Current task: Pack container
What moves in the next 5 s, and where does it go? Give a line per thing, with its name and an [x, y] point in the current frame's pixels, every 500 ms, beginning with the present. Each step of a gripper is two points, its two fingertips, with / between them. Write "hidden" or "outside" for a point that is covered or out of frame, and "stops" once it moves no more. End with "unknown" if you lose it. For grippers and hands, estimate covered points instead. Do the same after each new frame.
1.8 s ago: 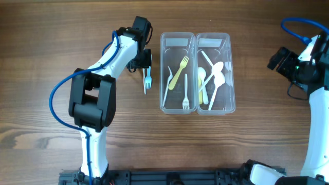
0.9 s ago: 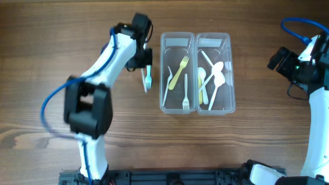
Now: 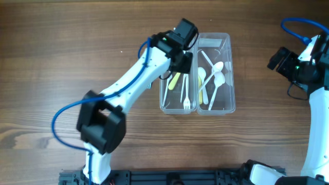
light blue plastic fork: [149, 71] [149, 71] [149, 71] [147, 71] [156, 68] [167, 64] [175, 65] [179, 76] [180, 80] stops
robot's left gripper: [175, 64]/[188, 66] [137, 55]/[150, 56] [141, 68]/[151, 70] [146, 72]/[148, 72] [147, 72]/[147, 72] [149, 63]/[150, 63] [182, 61]/[183, 61] [151, 49]/[165, 51] [66, 80]/[105, 81] [67, 72]/[106, 73] [39, 74]/[79, 66]

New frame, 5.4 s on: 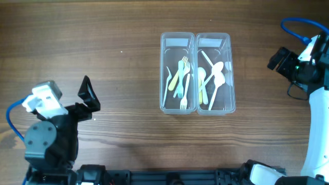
robot's left gripper: [53, 85]/[86, 77] [66, 111]/[93, 102] [72, 109]/[98, 101] stops
robot's right gripper: [272, 59]/[296, 74] [272, 59]/[296, 74] [272, 59]/[296, 74] [272, 59]/[296, 74] [272, 59]/[296, 74] [272, 59]/[296, 74] [272, 59]/[296, 74] [276, 57]/[314, 59] [247, 97]/[277, 97] [242, 104]/[271, 104] [238, 107]/[265, 108]

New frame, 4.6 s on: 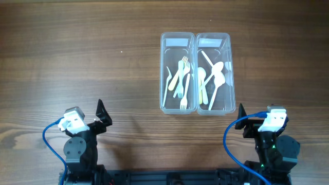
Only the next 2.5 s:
robot's right gripper: [241, 105]/[270, 105] [237, 109]/[263, 110] [235, 113]/[261, 113] stops

